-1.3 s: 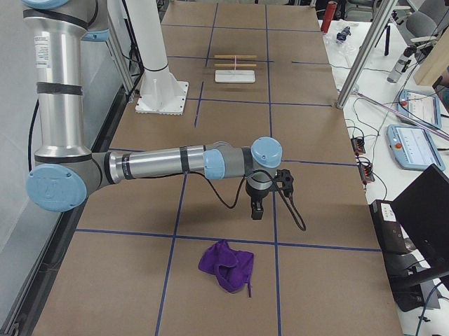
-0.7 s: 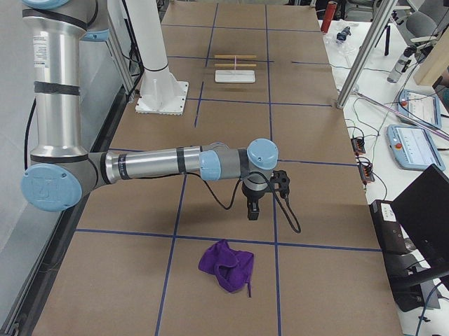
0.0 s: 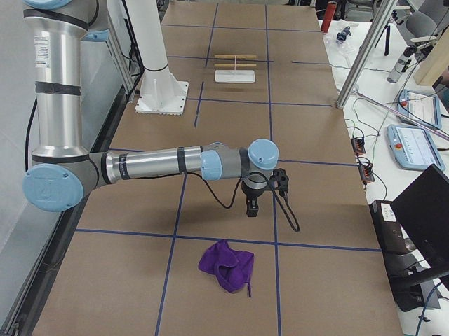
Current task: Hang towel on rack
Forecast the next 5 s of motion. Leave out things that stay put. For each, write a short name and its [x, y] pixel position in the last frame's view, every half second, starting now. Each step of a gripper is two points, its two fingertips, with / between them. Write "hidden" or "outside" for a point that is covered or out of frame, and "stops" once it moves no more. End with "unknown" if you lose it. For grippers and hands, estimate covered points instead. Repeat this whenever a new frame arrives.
purple towel: [228, 266] [228, 266] [228, 266] [228, 266] [230, 261] [233, 240] [240, 156] [246, 88] [246, 77] [247, 67] [247, 58]
robot's left gripper: outside outside outside outside outside outside outside [274, 6]/[277, 7] [261, 24]/[269, 20] [252, 36]/[262, 32] [246, 38]/[259, 35]
robot's right gripper: [248, 191]/[250, 213] [241, 208]/[243, 231] [235, 240]/[238, 262] [226, 256]/[227, 276] [229, 258]/[230, 262] [247, 198]/[247, 198] [255, 106]/[255, 106] [249, 58]/[249, 58] [246, 40]/[246, 41] [247, 33]/[247, 33] [251, 32]/[251, 32]

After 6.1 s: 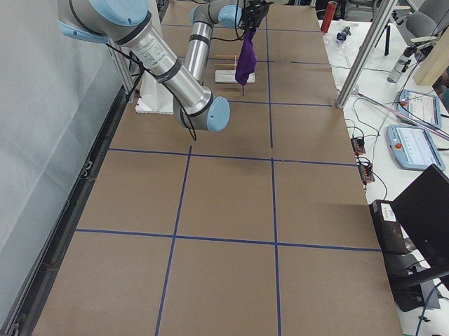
purple towel: [246, 60] [246, 61] [246, 62] [242, 64] [237, 65] stops
robot's left gripper: [246, 40]/[252, 39] [248, 39]/[249, 38] [246, 39]/[247, 39] [236, 42]/[236, 42] [235, 40]/[235, 40] [235, 40]/[235, 40] [236, 43]/[236, 43] [241, 41]/[244, 41] [255, 27]/[253, 29] [266, 4]/[261, 9] outside
robot's right gripper: [254, 30]/[253, 30] [254, 30]/[253, 31] [257, 28]/[247, 40] [260, 38]/[248, 54] [262, 41]/[250, 57] [262, 43]/[250, 59] [263, 44]/[250, 60] [265, 62]/[253, 78] [268, 98]/[259, 114] [266, 149]/[263, 168] [250, 191]/[254, 214]

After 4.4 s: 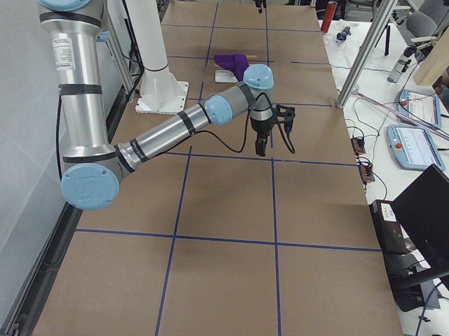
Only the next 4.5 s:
robot's left gripper: [264, 9]/[260, 14] outside outside outside outside outside/[257, 0] stops
robot's right gripper: [267, 136]/[263, 155] [254, 185]/[257, 208] [244, 194]/[248, 217] [243, 194]/[246, 218] [240, 201]/[243, 225] [239, 211]/[243, 234] [240, 209]/[245, 232] [241, 207]/[246, 230] [243, 204]/[248, 227] [243, 203]/[248, 227]

